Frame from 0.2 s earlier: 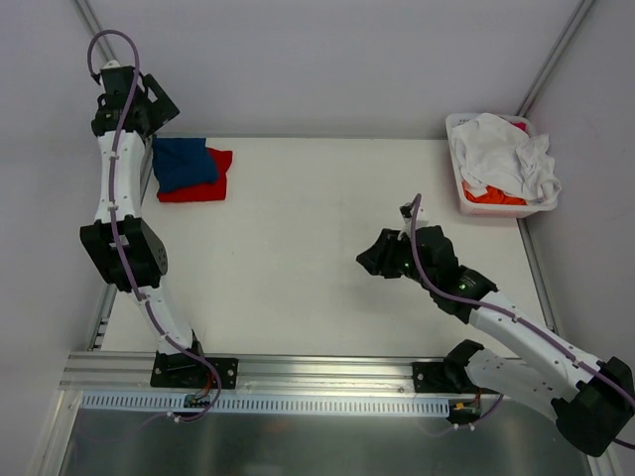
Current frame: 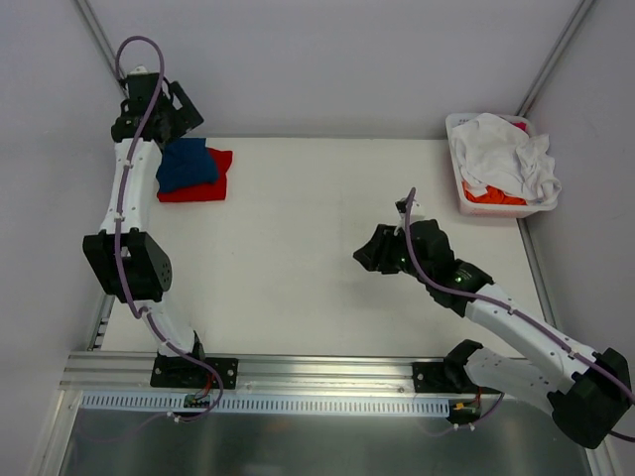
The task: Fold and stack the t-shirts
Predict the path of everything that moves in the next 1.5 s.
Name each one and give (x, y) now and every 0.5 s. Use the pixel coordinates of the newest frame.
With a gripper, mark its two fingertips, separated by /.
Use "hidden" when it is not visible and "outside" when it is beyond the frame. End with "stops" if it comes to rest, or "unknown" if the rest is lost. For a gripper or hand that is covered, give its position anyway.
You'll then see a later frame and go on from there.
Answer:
robot's left gripper: (166, 139)/(197, 120) (209, 168)/(241, 153) (238, 196)/(272, 186) (276, 219)/(311, 216)
robot's right gripper: (355, 254)/(368, 254) (357, 254)/(372, 254) (360, 252)/(377, 253) (364, 248)/(385, 250)

